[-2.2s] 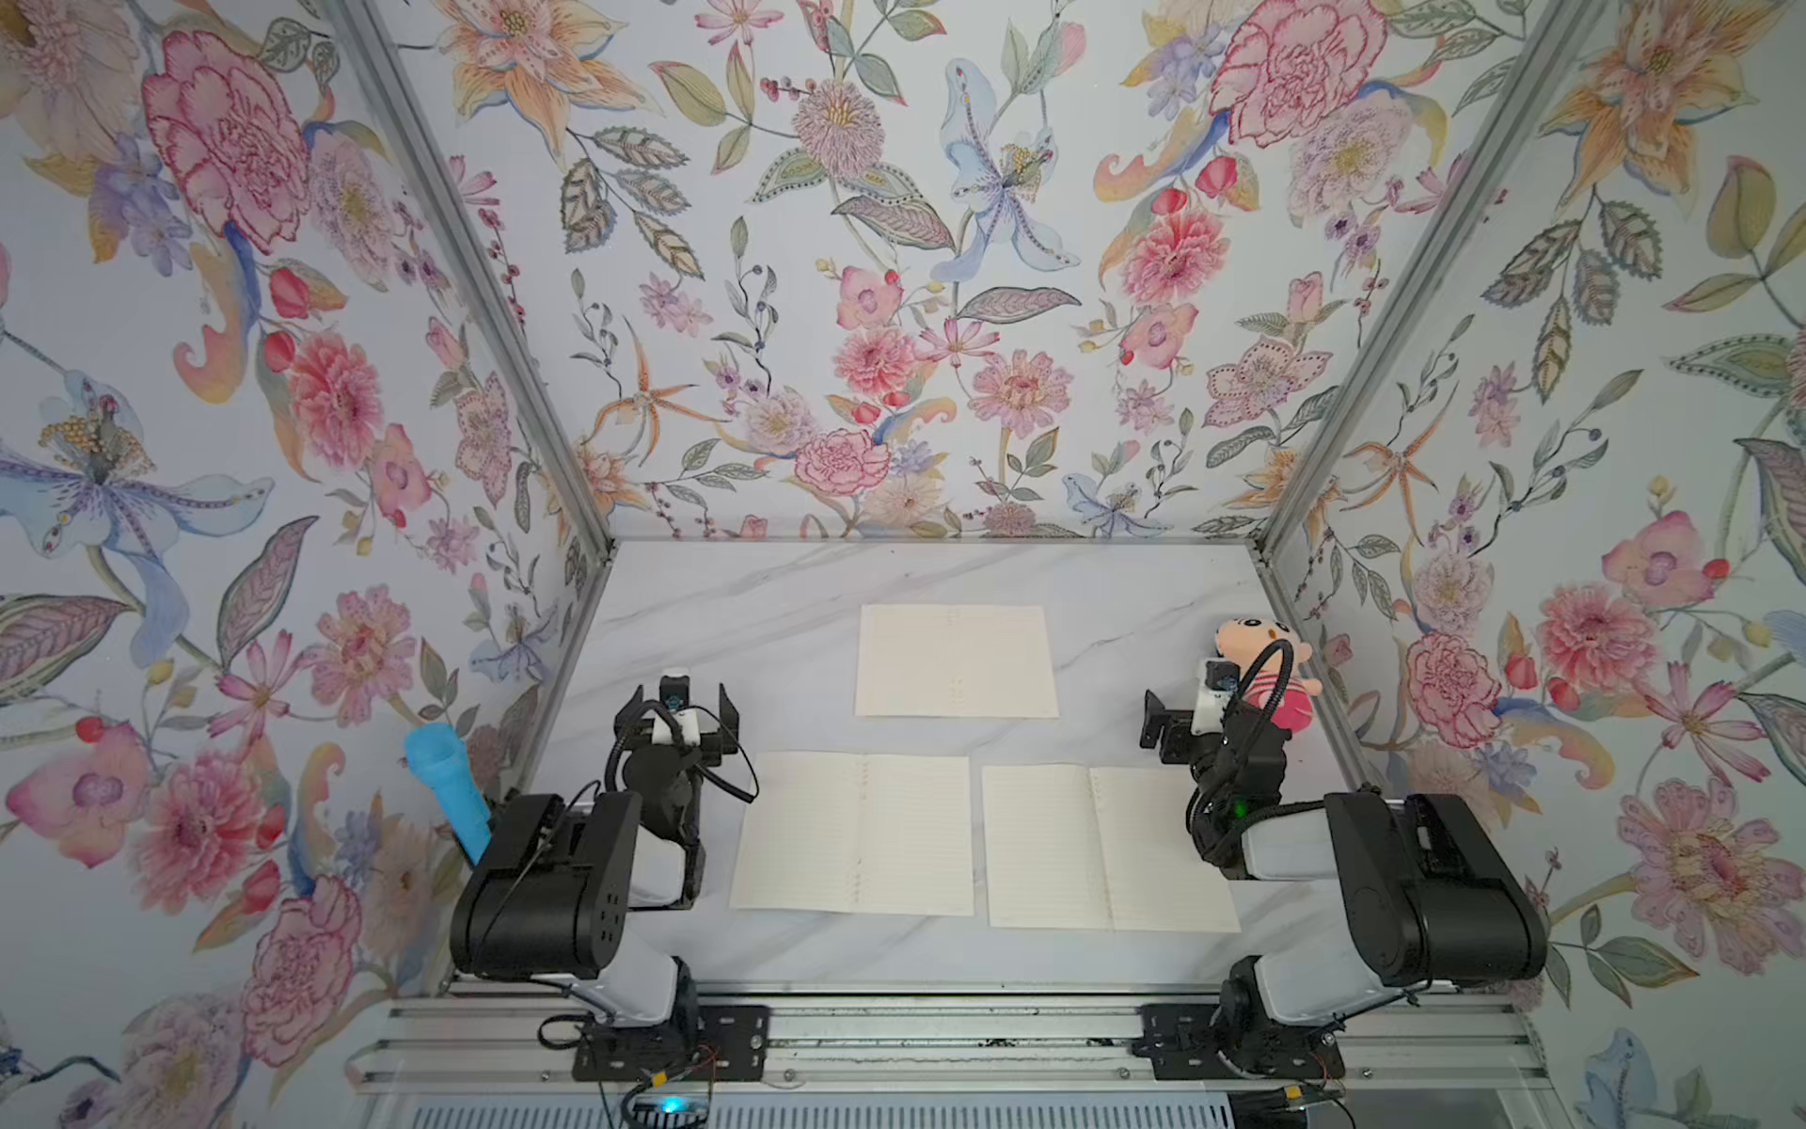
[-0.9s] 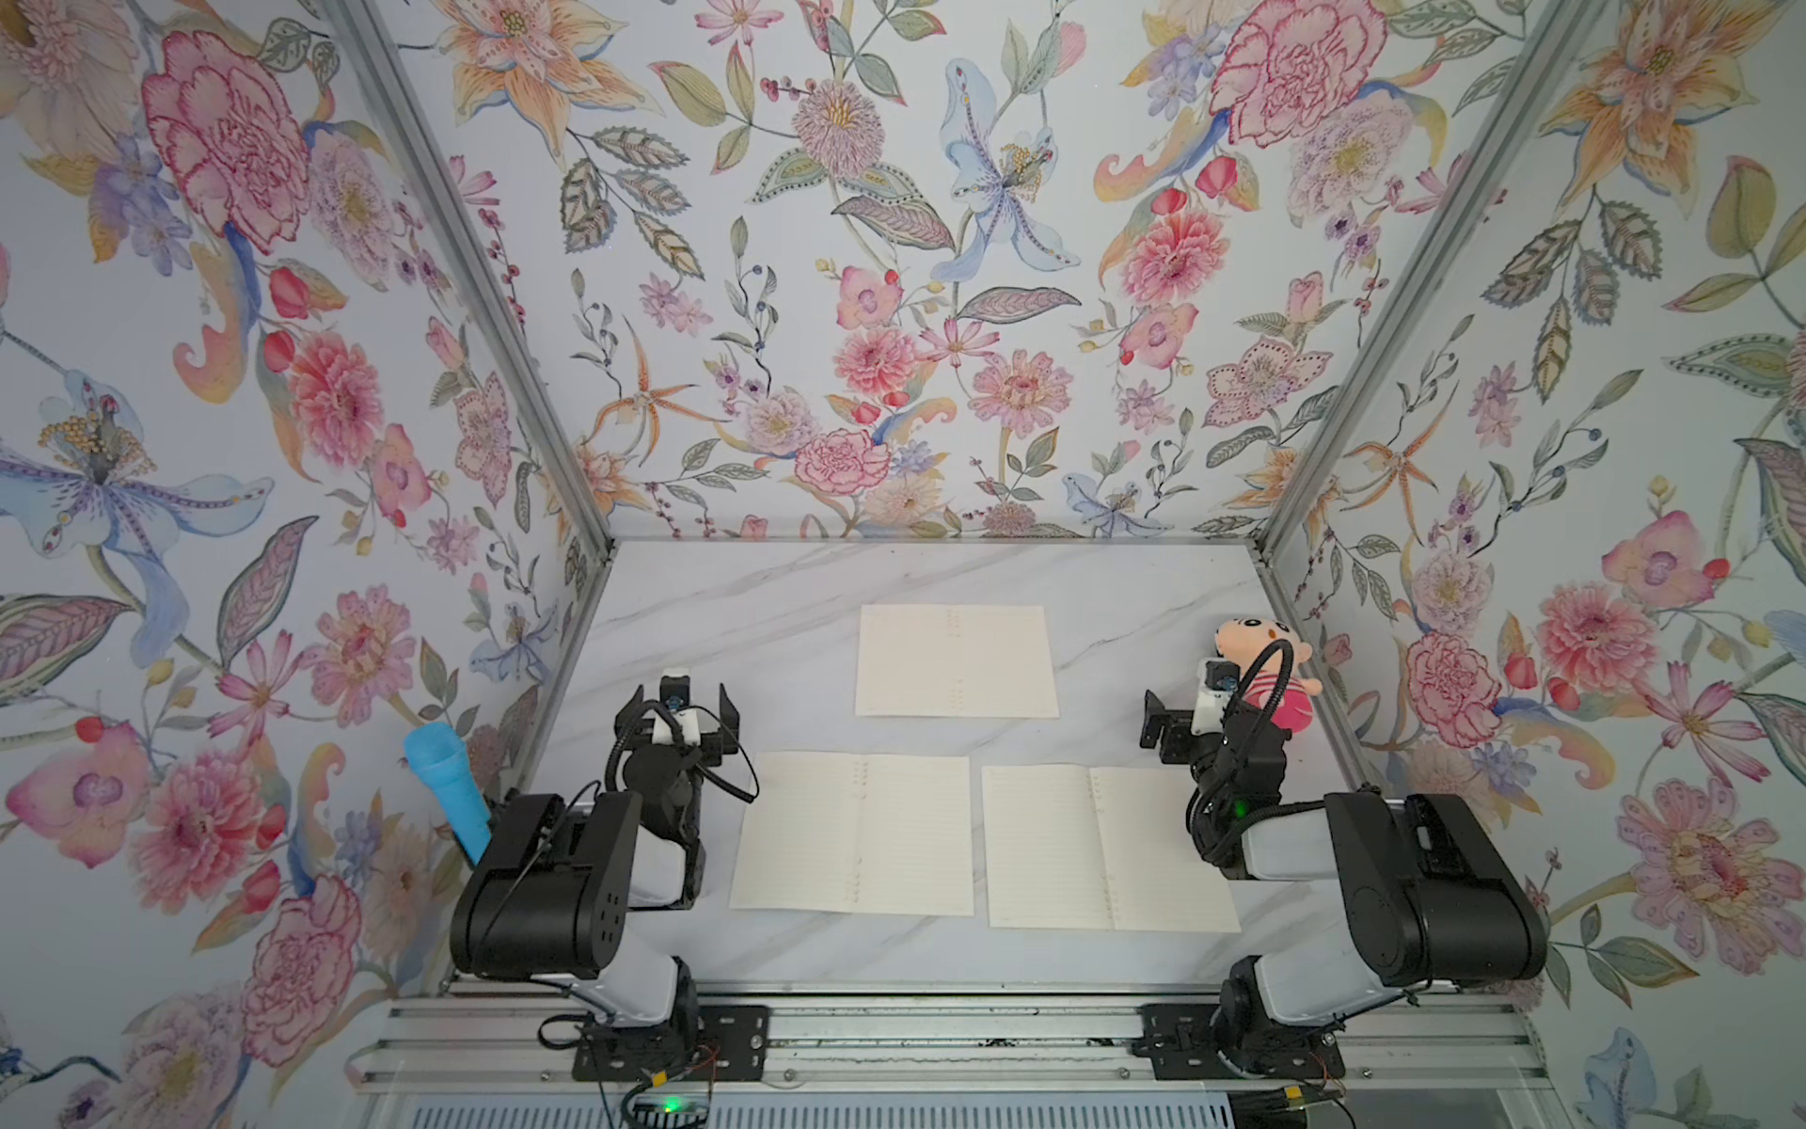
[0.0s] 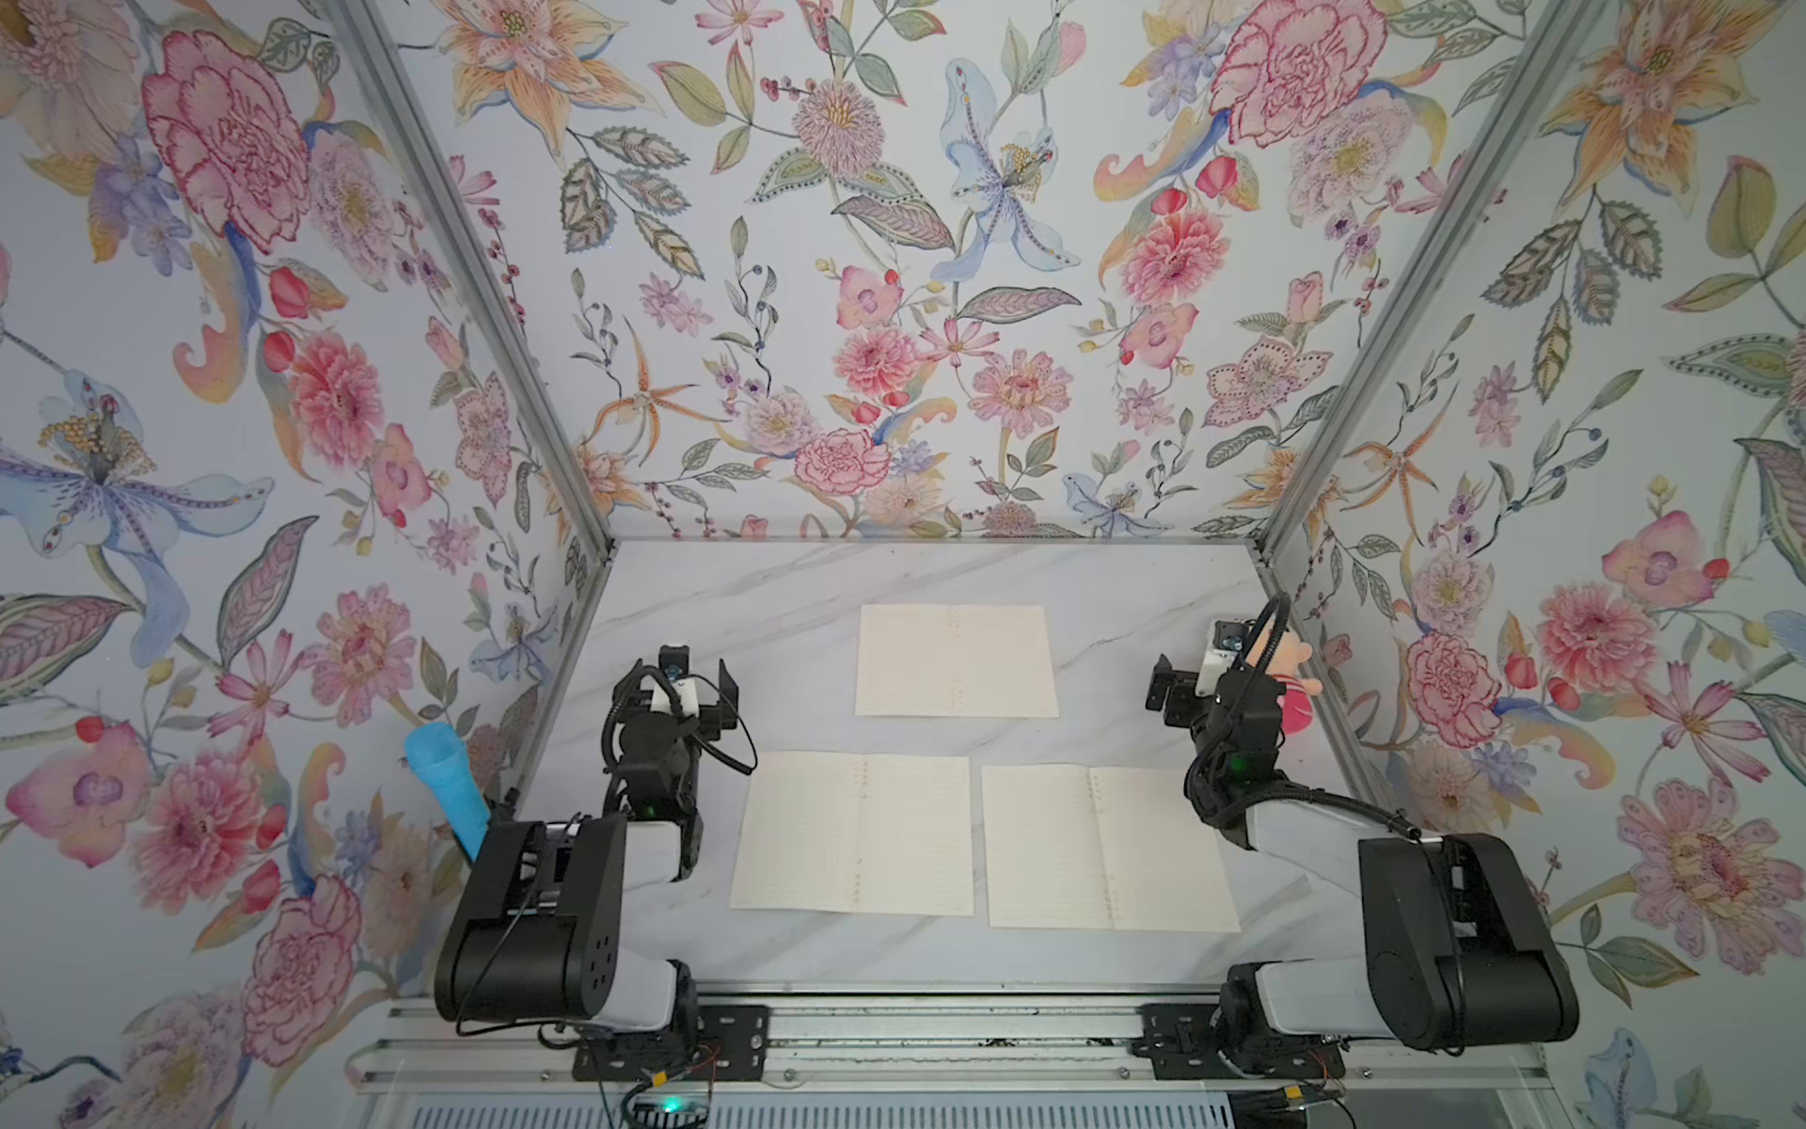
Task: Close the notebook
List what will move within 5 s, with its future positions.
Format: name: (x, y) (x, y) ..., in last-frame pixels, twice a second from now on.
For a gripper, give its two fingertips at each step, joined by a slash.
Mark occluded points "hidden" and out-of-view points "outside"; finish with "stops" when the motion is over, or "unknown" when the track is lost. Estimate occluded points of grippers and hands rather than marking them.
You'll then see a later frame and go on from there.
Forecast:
robot's left gripper: (644, 664)/(720, 664) (682, 591)/(753, 602) (709, 575)/(774, 578) (785, 624)/(840, 624) (800, 651)/(855, 649) (827, 661)/(879, 658) (844, 673)/(895, 667) (858, 674)/(905, 664) (867, 673)/(911, 661) (883, 652)/(922, 640) (885, 631)/(926, 625)
robot's right gripper: (1164, 658)/(1239, 666) (1092, 626)/(1162, 635) (1037, 626)/(1092, 643) (1029, 645)/(1077, 663) (1030, 654)/(1077, 672) (1028, 666)/(1071, 683) (1027, 666)/(1065, 683) (1022, 663)/(1059, 679) (1018, 657)/(1055, 672) stops

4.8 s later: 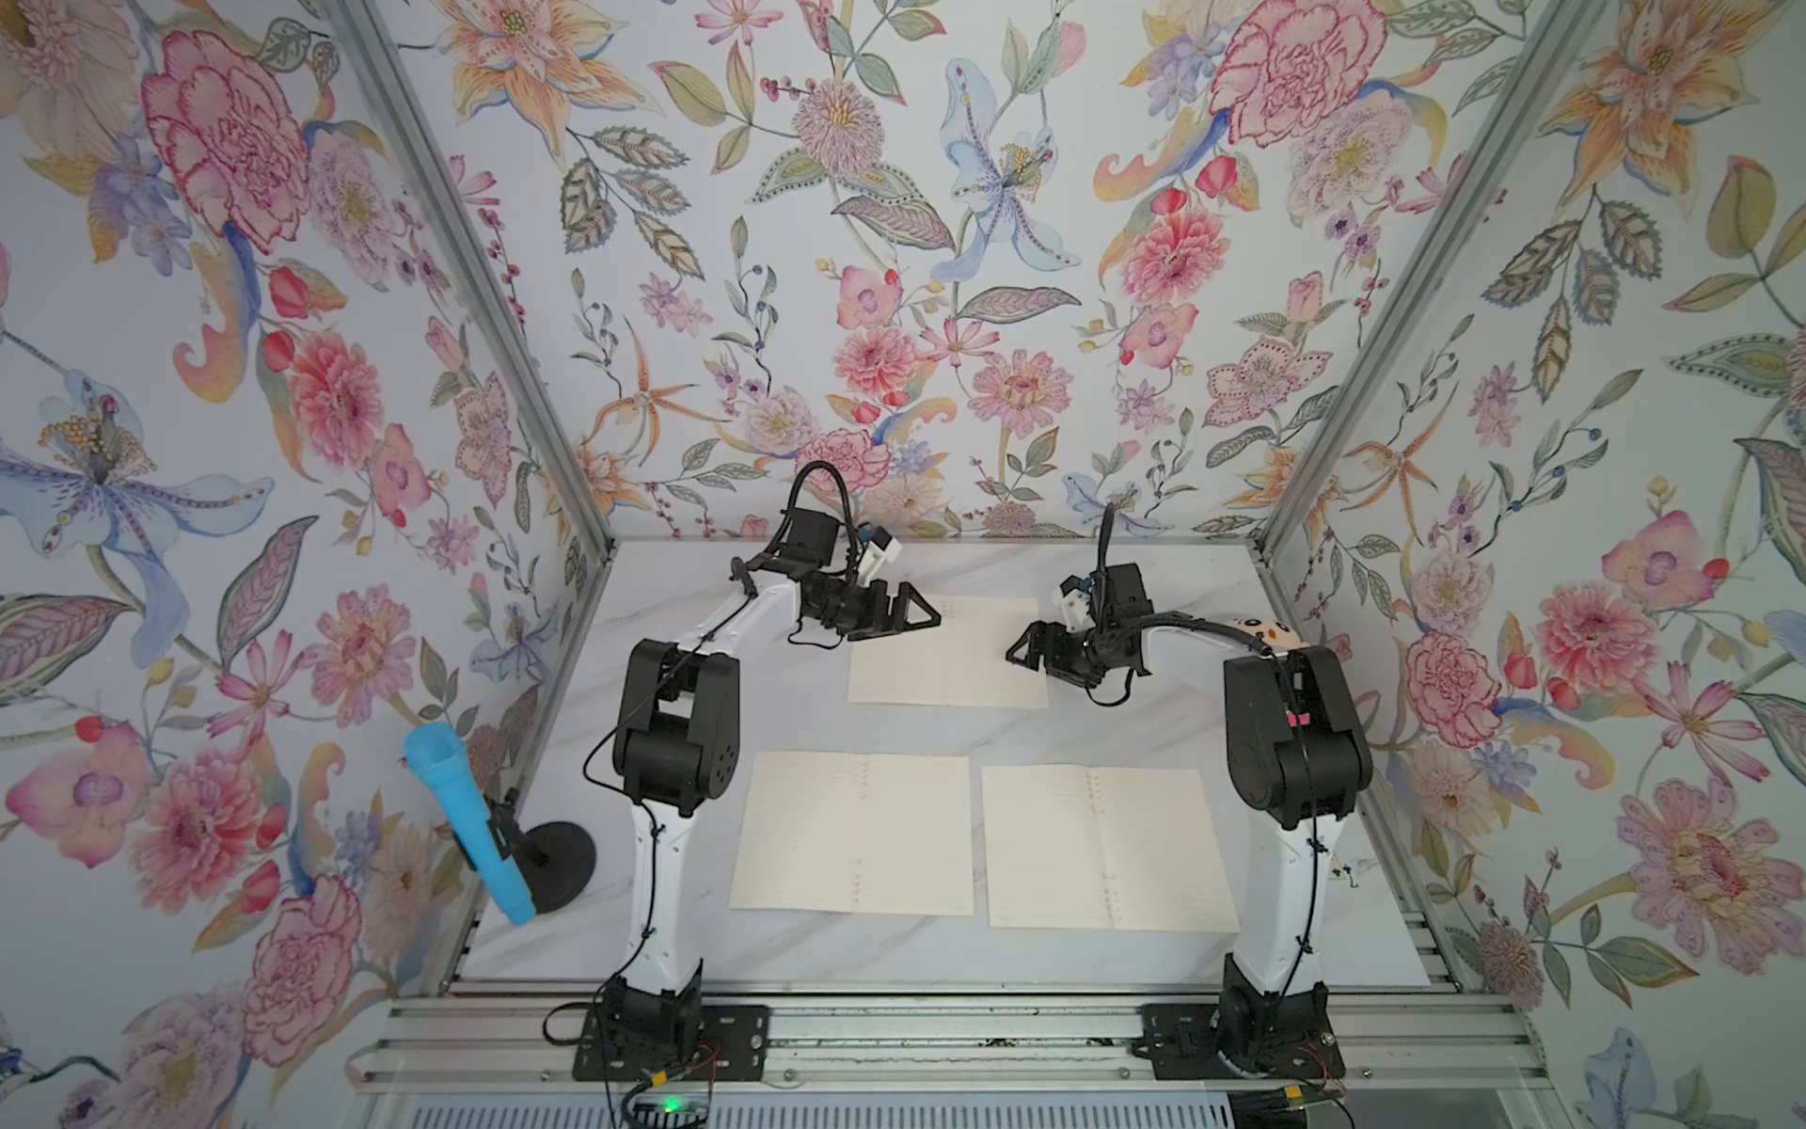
green-covered notebook: (948, 649) (948, 649) (948, 649) (948, 649) (960, 646) (979, 644) (999, 641) (990, 641) (983, 642) (999, 646) (1002, 644)
robot's left gripper: (900, 628)/(938, 620) (844, 644)/(890, 636) (837, 665)/(886, 657) (852, 667)/(899, 658) (877, 667)/(920, 656) (913, 658)/(955, 652) (959, 609)/(998, 612) (954, 623)/(990, 631) (958, 599)/(995, 612) (984, 563)/(1023, 580) (816, 639)/(866, 650)
robot's right gripper: (1007, 656)/(1045, 670) (1007, 656)/(1045, 670) (1008, 657)/(1046, 670) (1007, 647)/(1047, 660) (1006, 646)/(1046, 658) (1006, 644)/(1046, 657) (1008, 644)/(1048, 657) (1048, 644)/(1087, 660) (1047, 651)/(1088, 667) (1053, 636)/(1096, 652) (1008, 609)/(1046, 622)

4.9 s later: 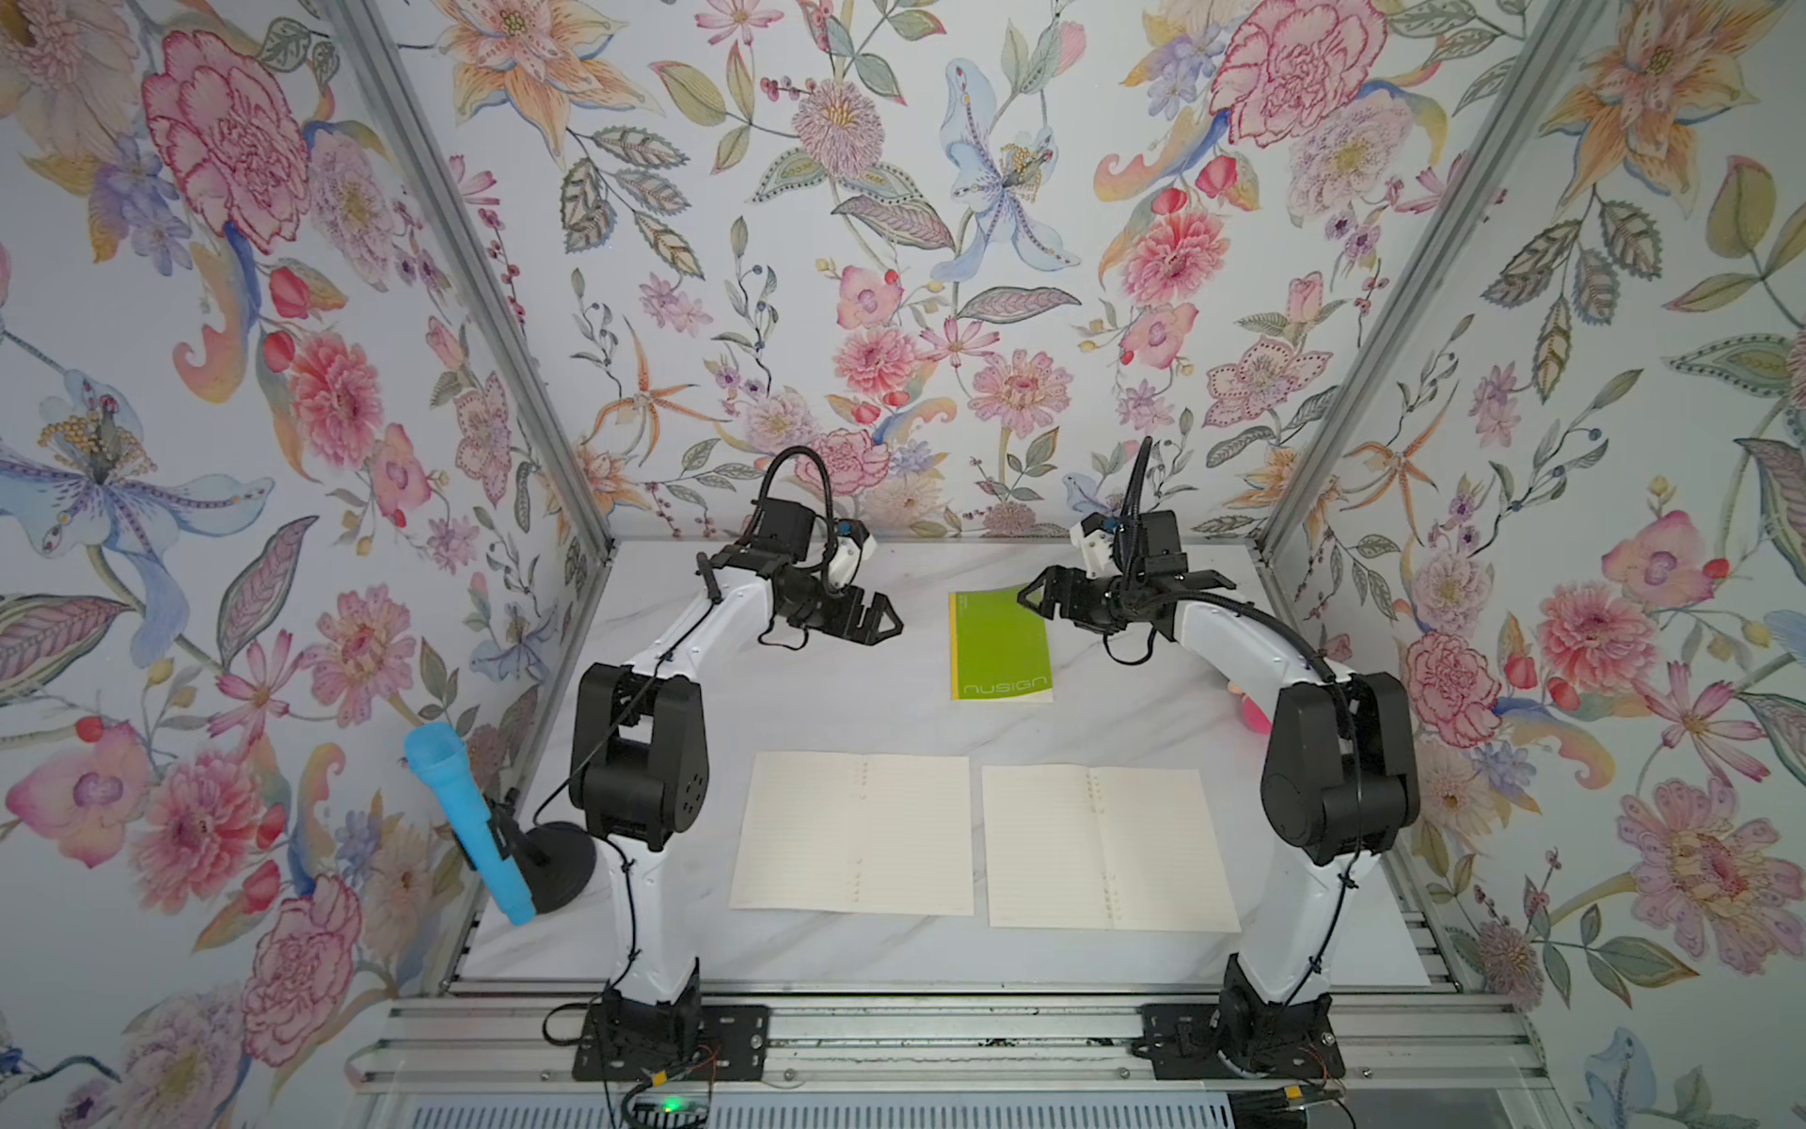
robot's left gripper: (851, 616)/(899, 628) (741, 683)/(797, 702) (712, 706)/(767, 728) (719, 748)/(768, 772) (725, 786)/(768, 811) (728, 807)/(769, 828) (734, 809)/(774, 829) (741, 809)/(781, 826) (771, 783)/(803, 802) (815, 768)/(842, 800) (842, 744)/(866, 784)
robot's right gripper: (1021, 597)/(1060, 609) (1004, 641)/(1040, 657) (1008, 639)/(1046, 655) (948, 746)/(994, 749) (930, 809)/(980, 810) (926, 825)/(977, 829) (917, 823)/(968, 828) (912, 822)/(961, 826) (904, 818)/(953, 822) stops

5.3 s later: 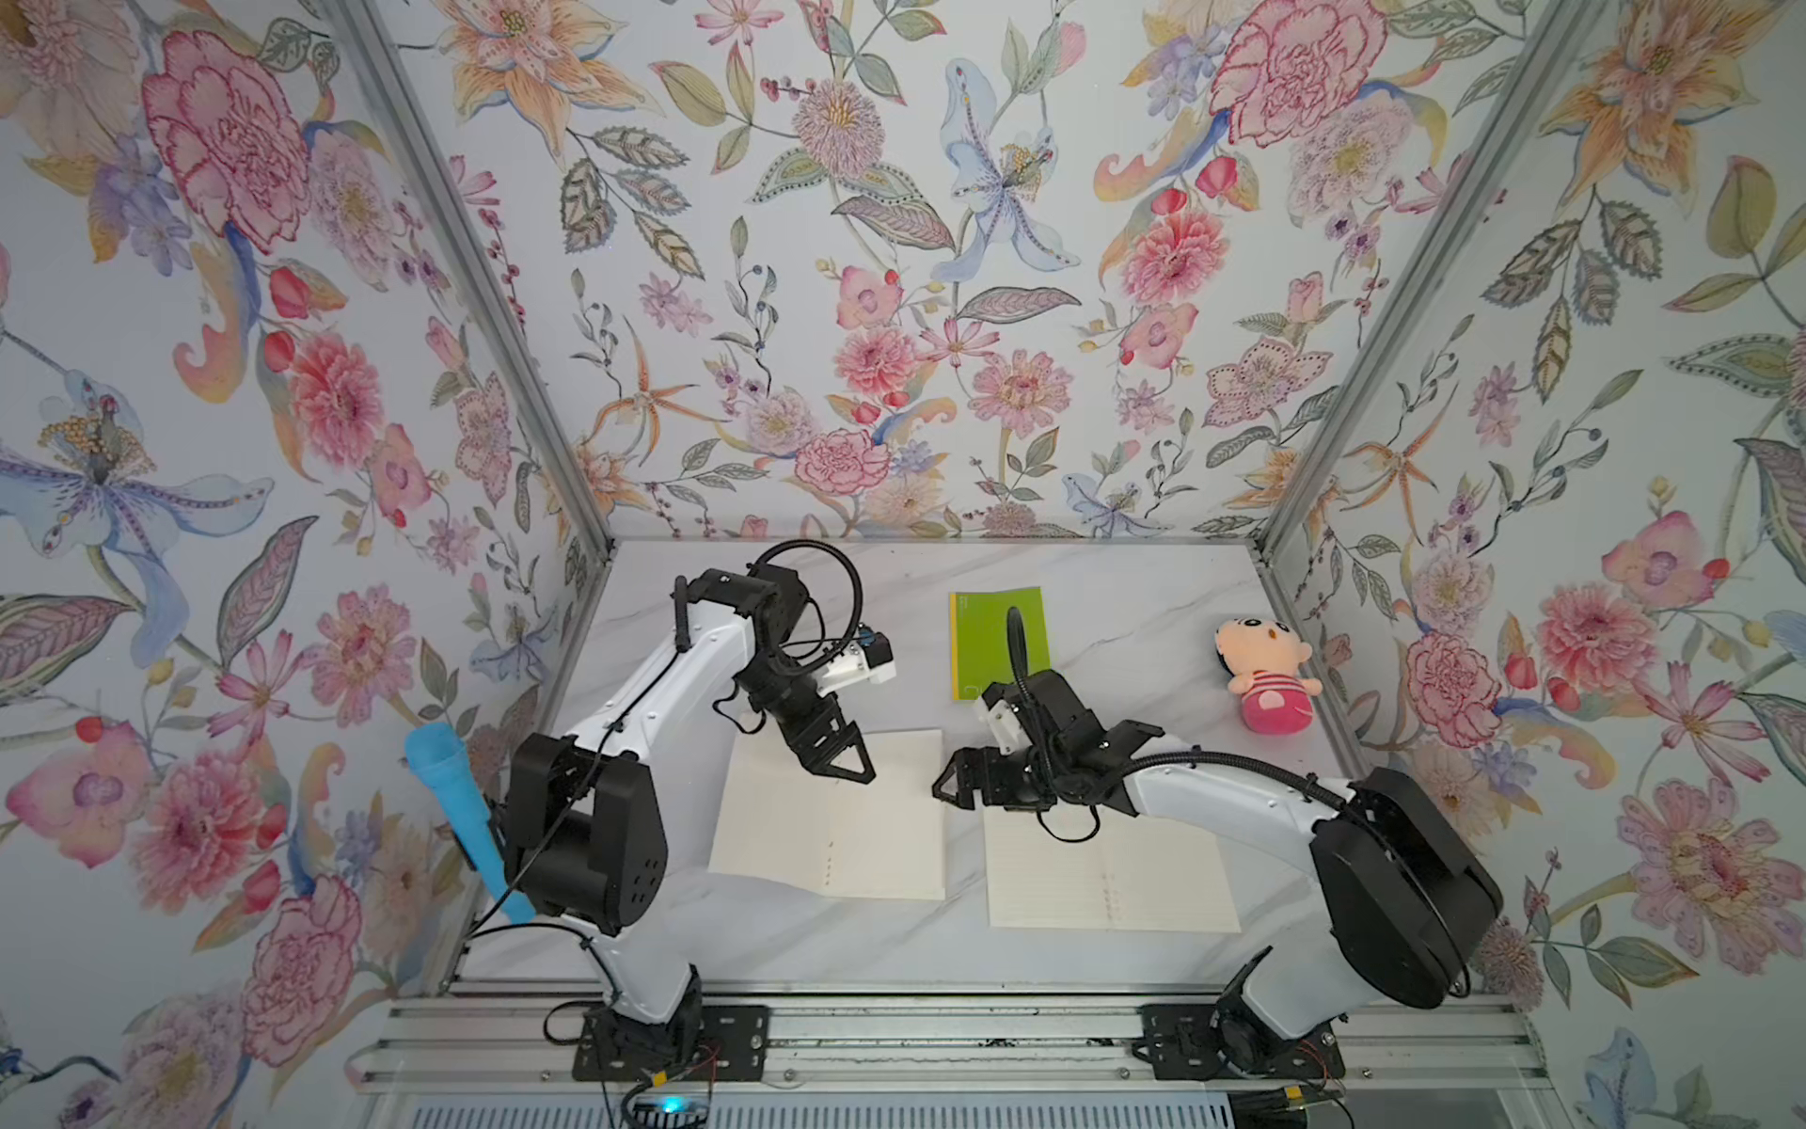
purple-covered notebook: (830, 813) (830, 814) (830, 816) (834, 815) (843, 812) (858, 814) (881, 823) (903, 833) (898, 807) (887, 759) (878, 745)
robot's left gripper: (847, 740)/(870, 780) (753, 717)/(793, 745) (732, 768)/(772, 791) (716, 763)/(759, 786) (735, 781)/(772, 799) (818, 737)/(848, 775) (899, 773)/(925, 812) (916, 820)/(944, 853) (917, 807)/(954, 826) (897, 749)/(935, 765) (888, 738)/(925, 755)
robot's right gripper: (934, 791)/(985, 794) (933, 796)/(984, 796) (926, 811)/(976, 810) (922, 811)/(973, 811) (919, 810)/(970, 810) (920, 809)/(971, 809) (964, 772)/(1013, 779) (983, 780)/(1033, 789) (986, 780)/(1035, 788) (970, 775)/(1018, 783) (970, 770)/(1018, 778)

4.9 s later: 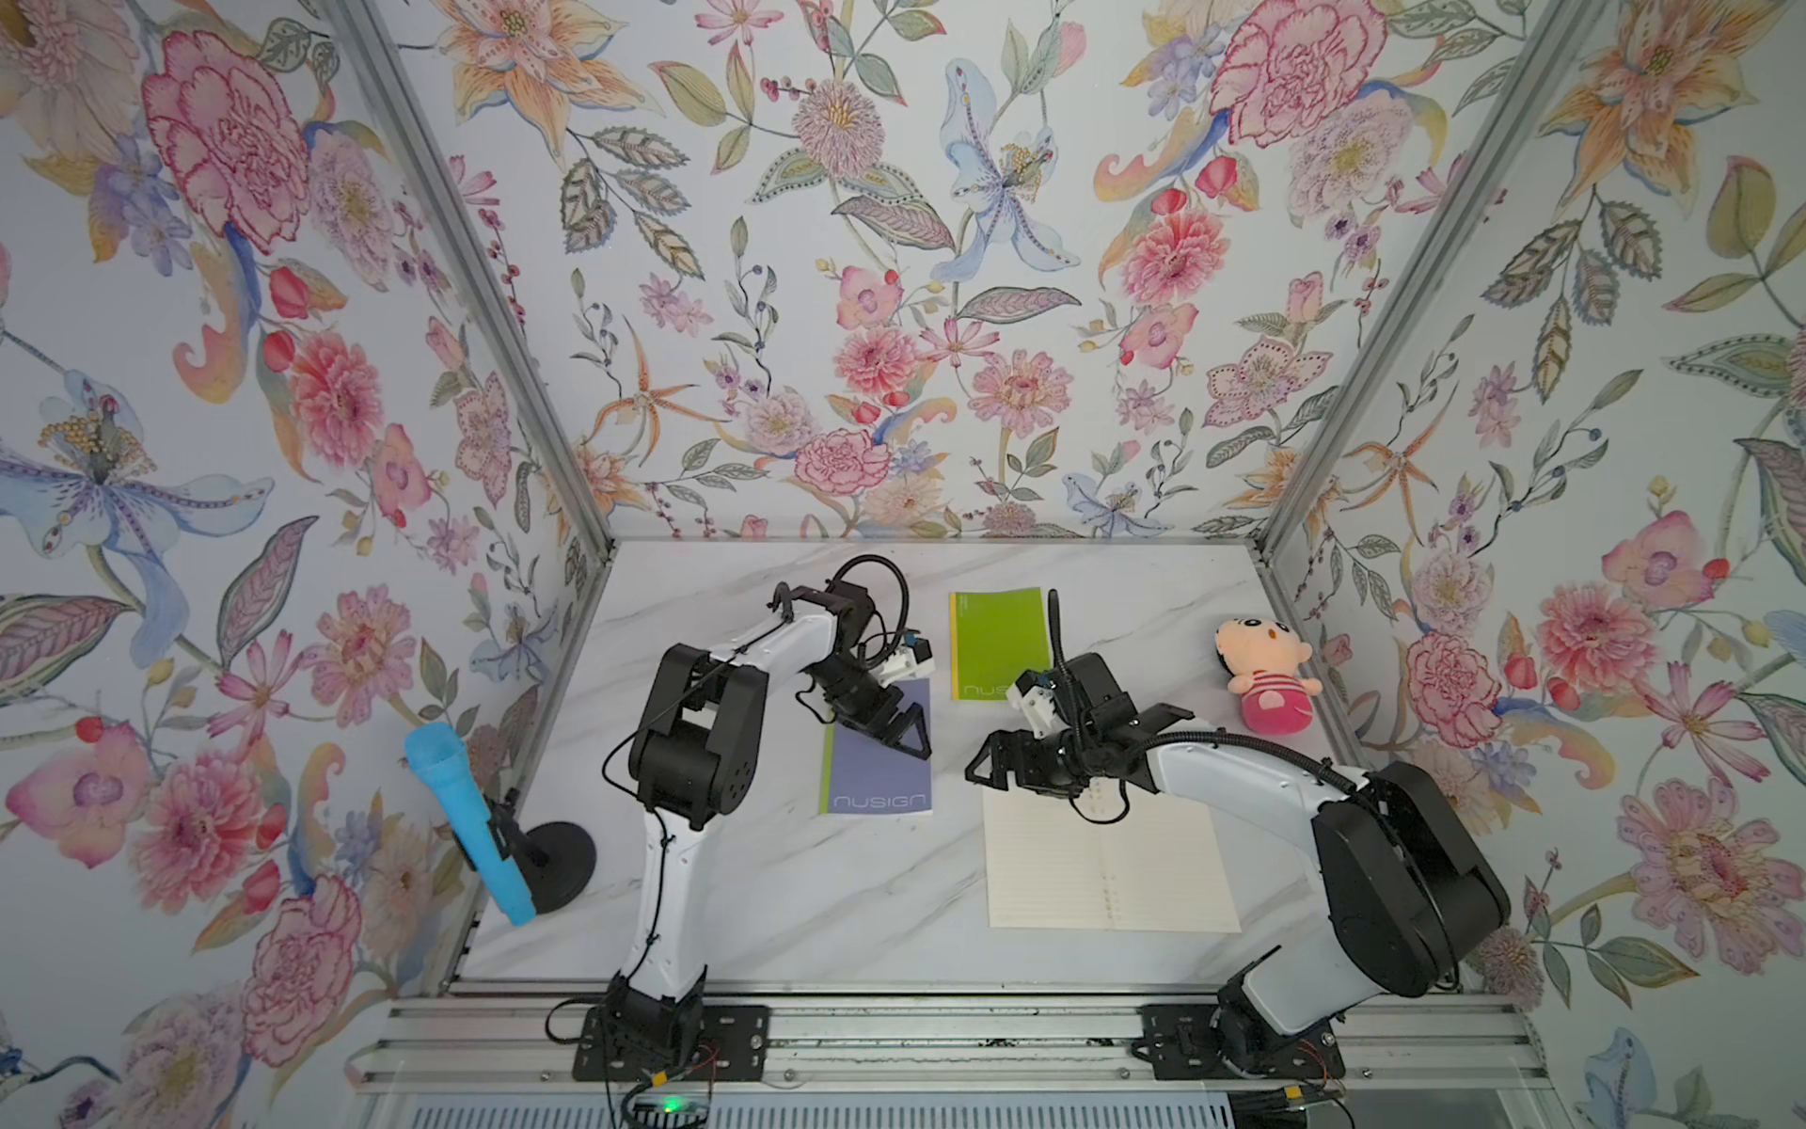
robot's left gripper: (888, 738)/(925, 755) (891, 730)/(928, 750) (950, 773)/(980, 806) (942, 821)/(968, 854) (955, 838)/(980, 872) (967, 848)/(996, 875) (972, 846)/(1012, 864) (973, 839)/(1018, 855) (984, 831)/(1031, 851) (1024, 814)/(1066, 841) (1093, 791)/(1129, 830)
robot's right gripper: (967, 773)/(1015, 781) (1007, 754)/(1058, 765) (1095, 772)/(1156, 792) (1162, 797)/(1228, 836) (1173, 814)/(1237, 859) (1159, 801)/(1220, 844) (1149, 803)/(1210, 844) (1147, 804)/(1208, 845) (1140, 804)/(1204, 841) (1130, 794)/(1193, 830) (1130, 792)/(1193, 827)

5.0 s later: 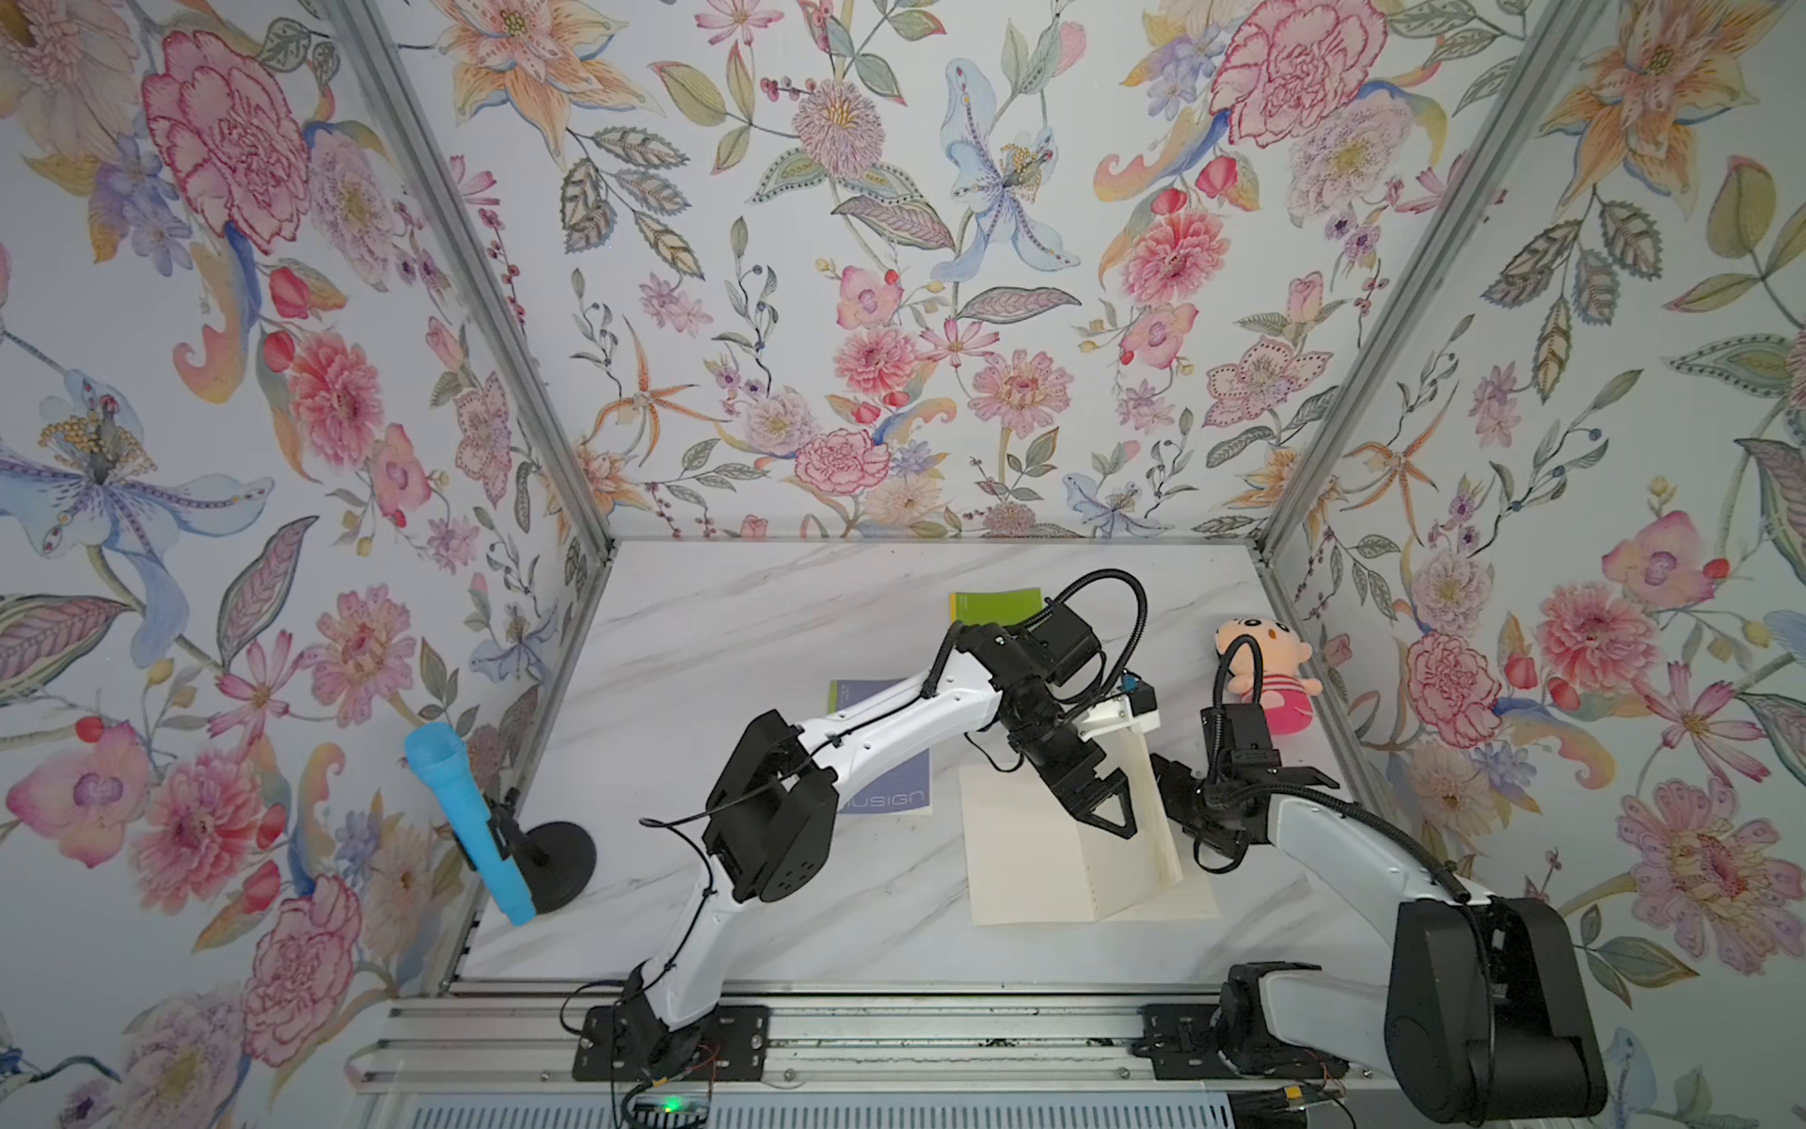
notebook with yellow-edged cover: (1086, 830) (1086, 830) (1086, 830) (1086, 830) (1086, 830) (1086, 830) (1086, 831) (1084, 832) (1084, 833) (1099, 827) (1123, 819)
robot's left gripper: (1093, 791)/(1129, 830) (980, 801)/(1017, 842) (945, 819)/(987, 861) (950, 825)/(993, 862) (964, 821)/(1009, 854) (990, 799)/(1033, 830) (955, 817)/(1001, 845) (952, 819)/(1002, 838) (959, 824)/(1011, 832) (972, 821)/(1024, 823) (1048, 815)/(1093, 833)

